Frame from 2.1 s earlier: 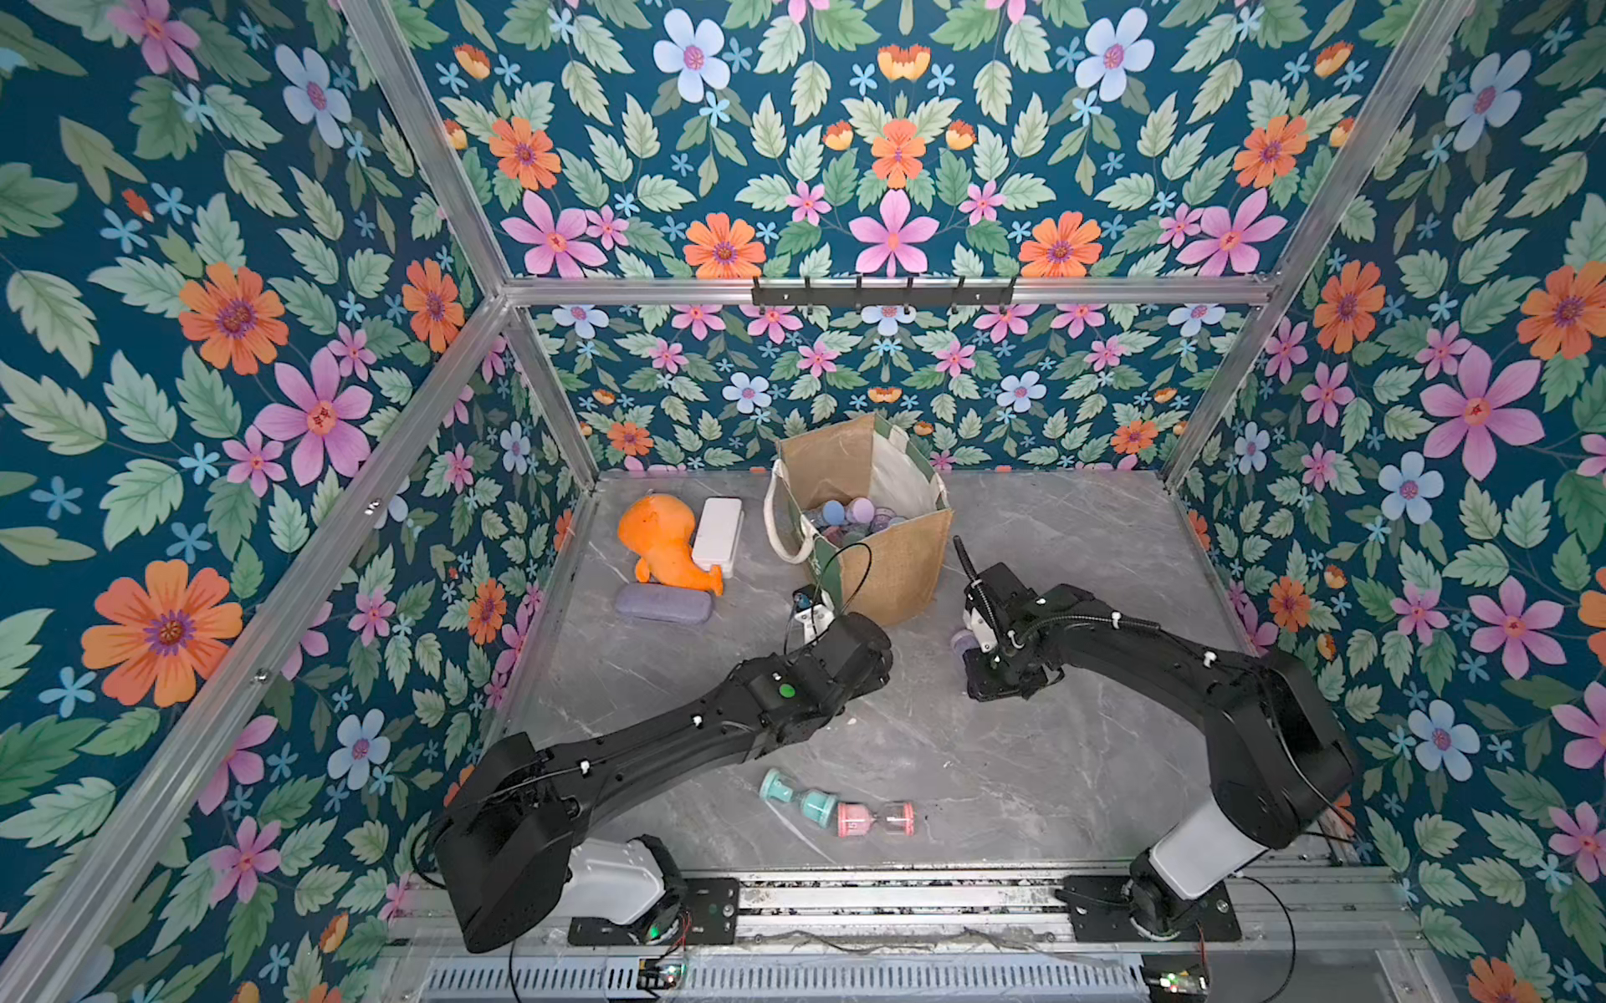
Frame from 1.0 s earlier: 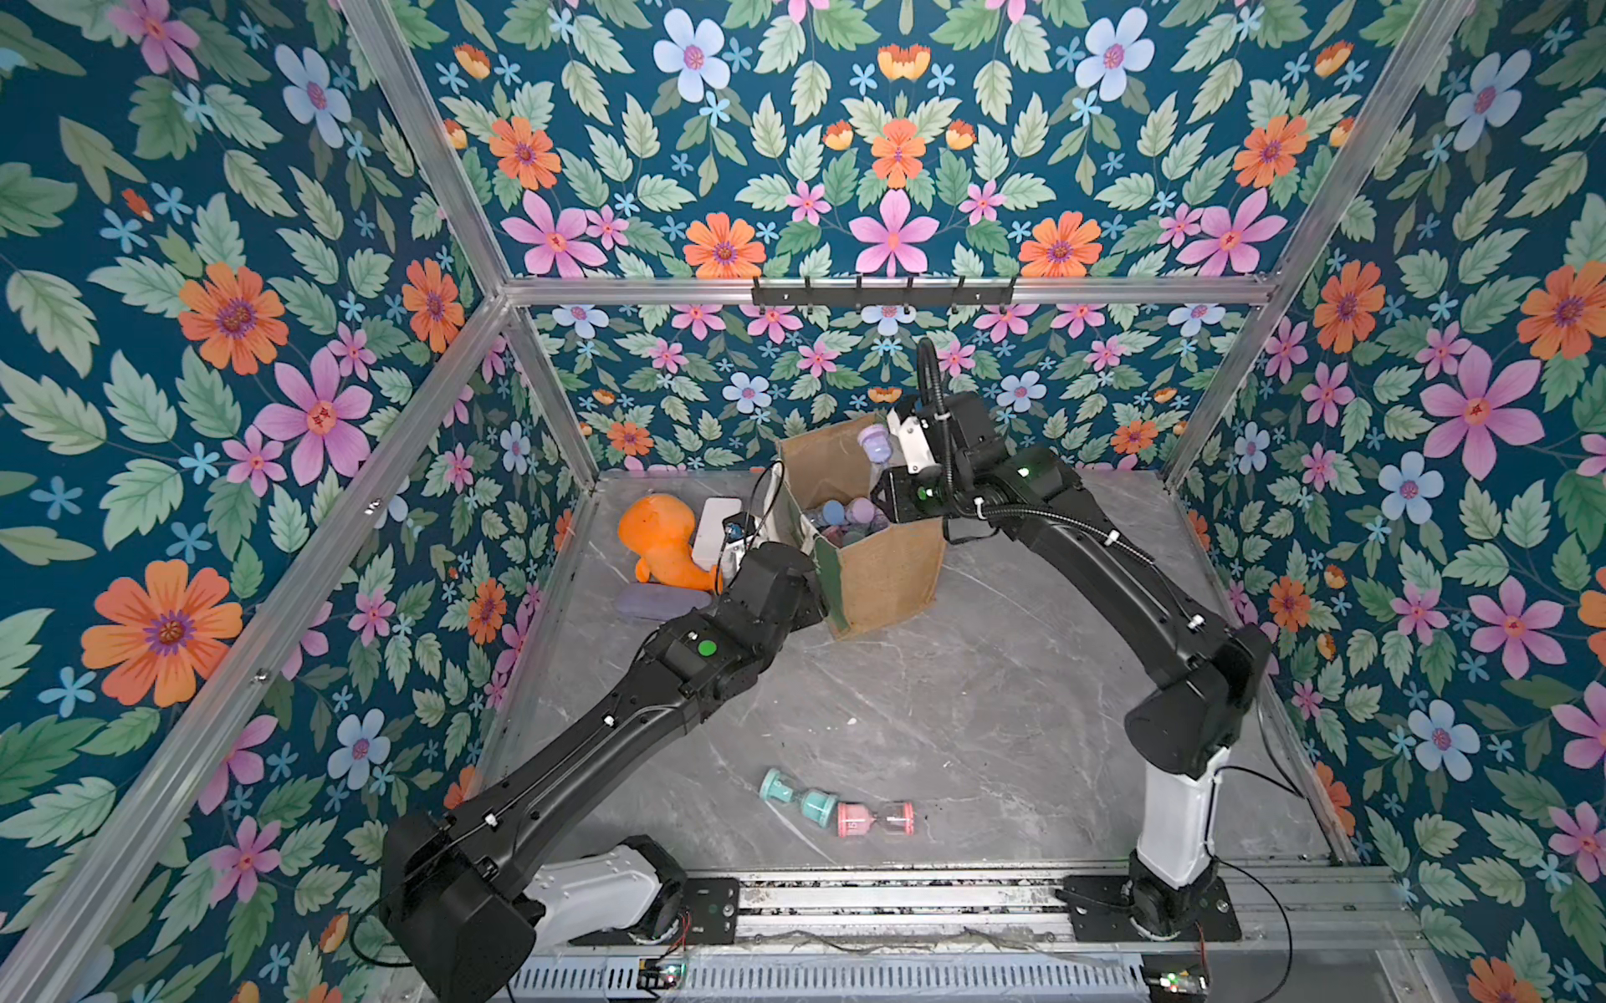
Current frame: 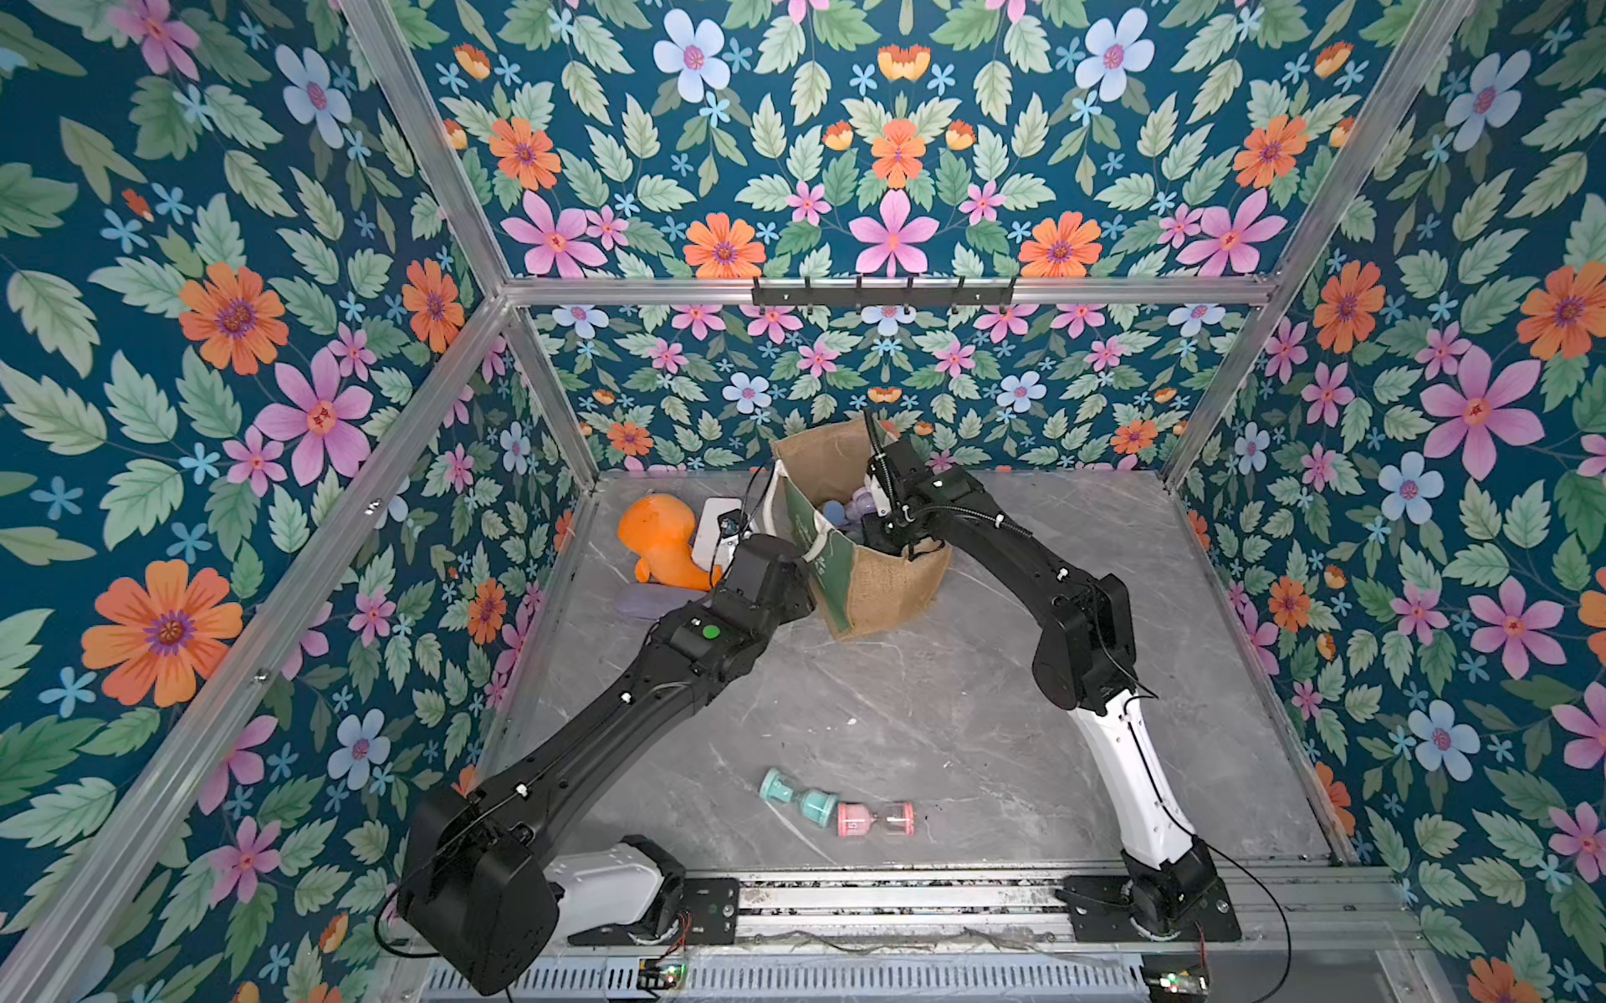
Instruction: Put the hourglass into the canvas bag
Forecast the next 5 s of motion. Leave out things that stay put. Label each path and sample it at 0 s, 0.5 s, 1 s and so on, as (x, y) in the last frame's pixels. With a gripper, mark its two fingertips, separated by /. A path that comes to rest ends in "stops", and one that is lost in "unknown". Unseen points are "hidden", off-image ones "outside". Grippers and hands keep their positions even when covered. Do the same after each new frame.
pink hourglass: (876, 817) (876, 817) (876, 817) (876, 817) (876, 817) (876, 817) (876, 817) (878, 806) (877, 759) (872, 602) (871, 483)
robot's left gripper: (759, 586)/(800, 573) (759, 577)/(800, 563) (735, 587)/(788, 569) (705, 630)/(771, 608) (705, 663)/(770, 641) (704, 670)/(768, 646) (702, 673)/(766, 649) (701, 674)/(766, 650) (700, 666)/(765, 641) (710, 623)/(776, 601) (740, 577)/(805, 559)
robot's right gripper: (868, 545)/(889, 541) (861, 522)/(903, 514) (858, 526)/(909, 511) (868, 683)/(910, 642) (893, 826)/(916, 771) (894, 848)/(909, 796) (890, 845)/(902, 803) (902, 834)/(911, 804) (899, 810)/(910, 782) (880, 651)/(902, 634) (870, 513)/(893, 506)

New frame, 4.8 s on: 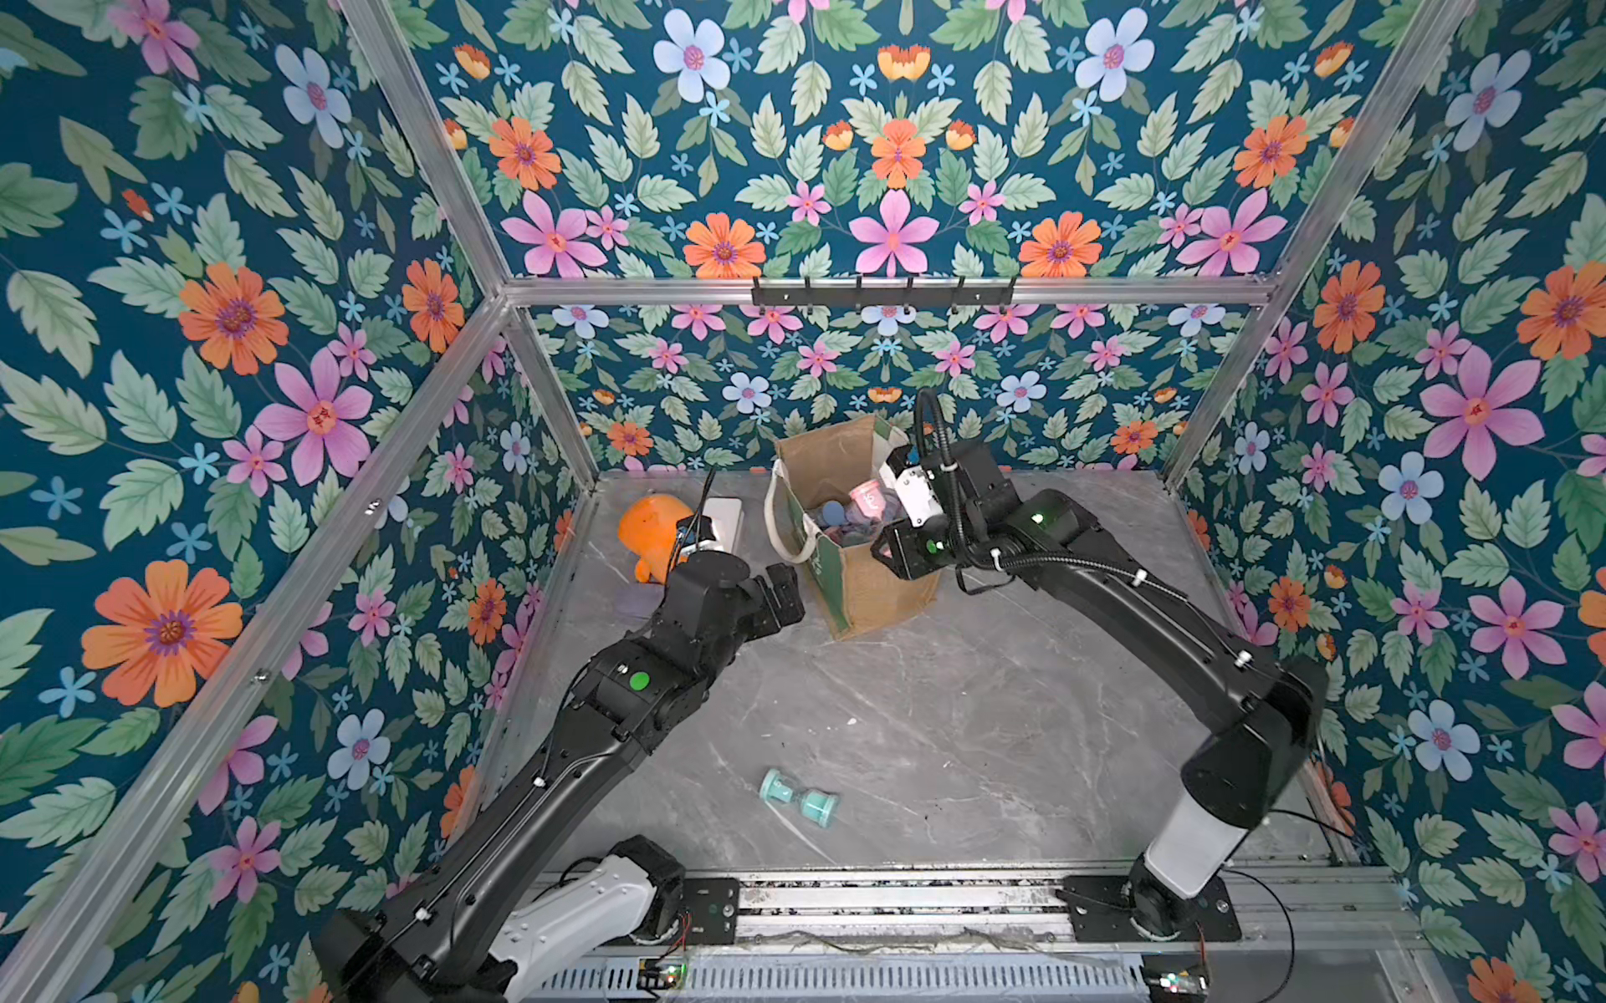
pink hourglass: (876, 499) (863, 459) hidden hidden hidden hidden hidden hidden hidden hidden hidden
teal hourglass: (798, 797) (798, 797) (798, 797) (798, 797) (798, 797) (798, 797) (798, 797) (798, 797) (794, 790) (790, 727) (846, 622)
robot's left gripper: (729, 592)/(794, 573) (747, 565)/(810, 547) (738, 569)/(801, 549) (734, 564)/(796, 542) (699, 595)/(765, 570) (660, 656)/(726, 623) (649, 678)/(716, 642) (648, 681)/(715, 645) (647, 680)/(714, 643) (643, 666)/(709, 627) (673, 615)/(739, 583)
robot's right gripper: (875, 551)/(899, 542) (860, 501)/(883, 495) (865, 539)/(887, 533) (864, 501)/(903, 491) (832, 586)/(874, 560) (816, 761)/(848, 722) (812, 822)/(838, 783) (818, 824)/(837, 794) (817, 819)/(834, 793) (815, 761)/(834, 737) (839, 602)/(860, 589)

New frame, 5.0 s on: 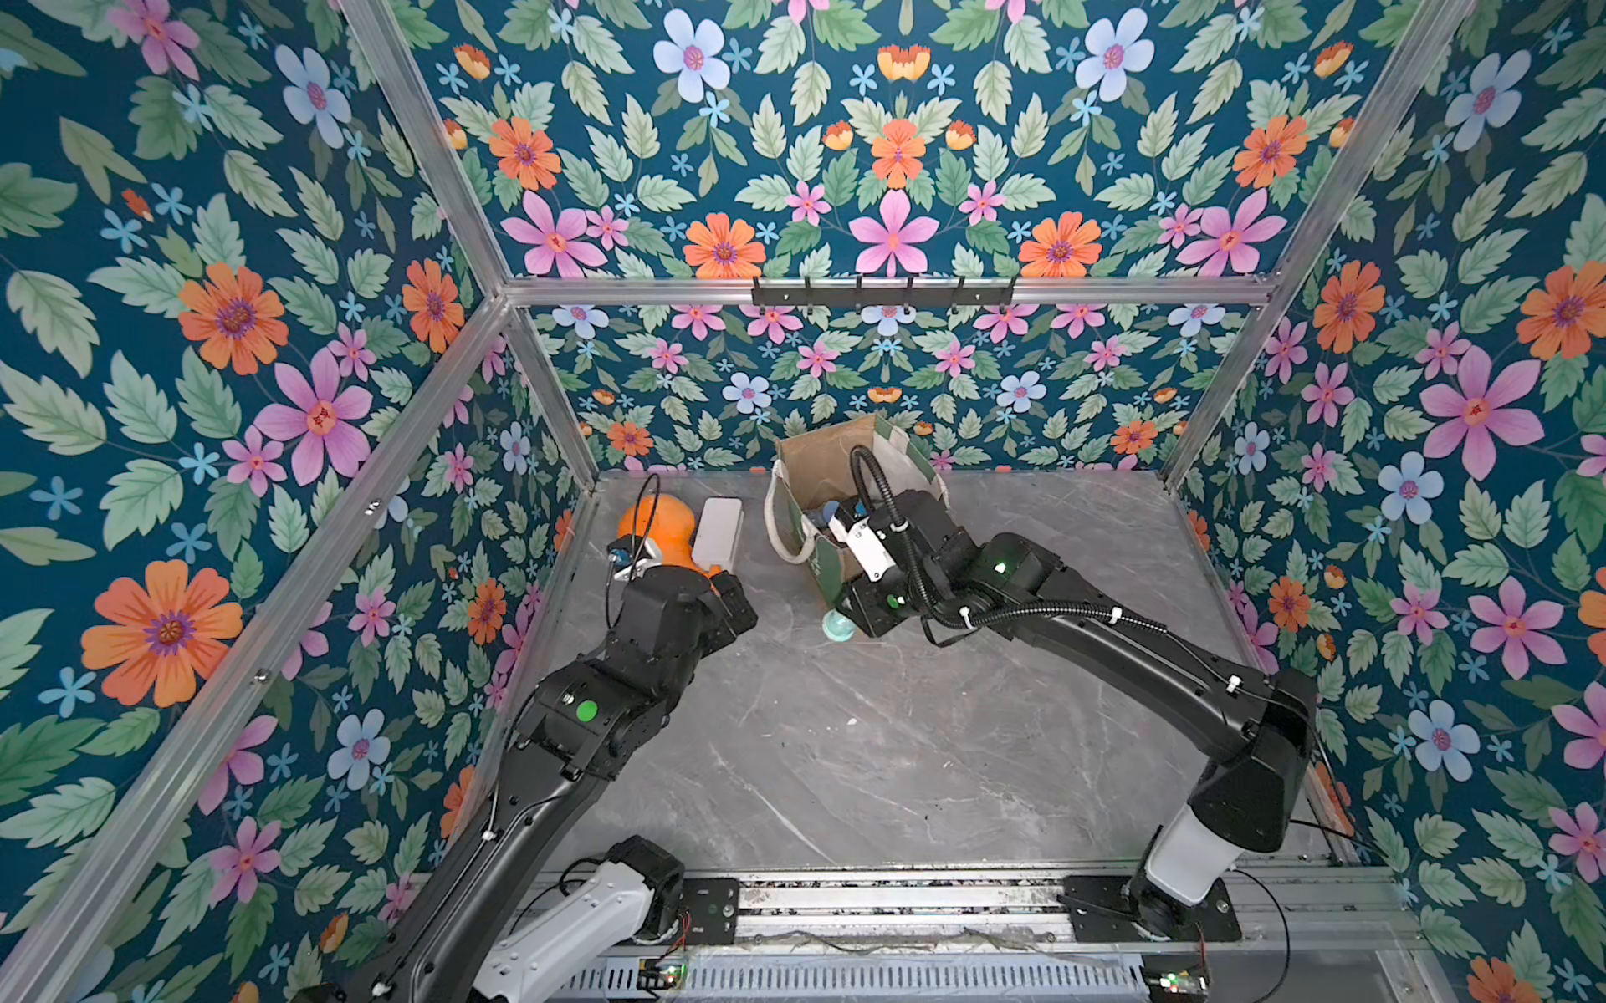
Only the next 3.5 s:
teal hourglass: (846, 622) (851, 539) stops
robot's left gripper: (673, 615)/(739, 583) (721, 587)/(783, 560) (739, 574)/(799, 548) (741, 581)/(800, 555) (726, 580)/(785, 553) (616, 622)/(677, 587) (604, 645)/(665, 623) (615, 617)/(677, 602)
robot's right gripper: (839, 602)/(860, 589) (856, 514)/(877, 508) (865, 491)/(886, 489) (849, 502)/(871, 499) (858, 463)/(907, 455) (1075, 539)/(1143, 555) (1094, 638)/(1158, 656) (1079, 615)/(1139, 626)

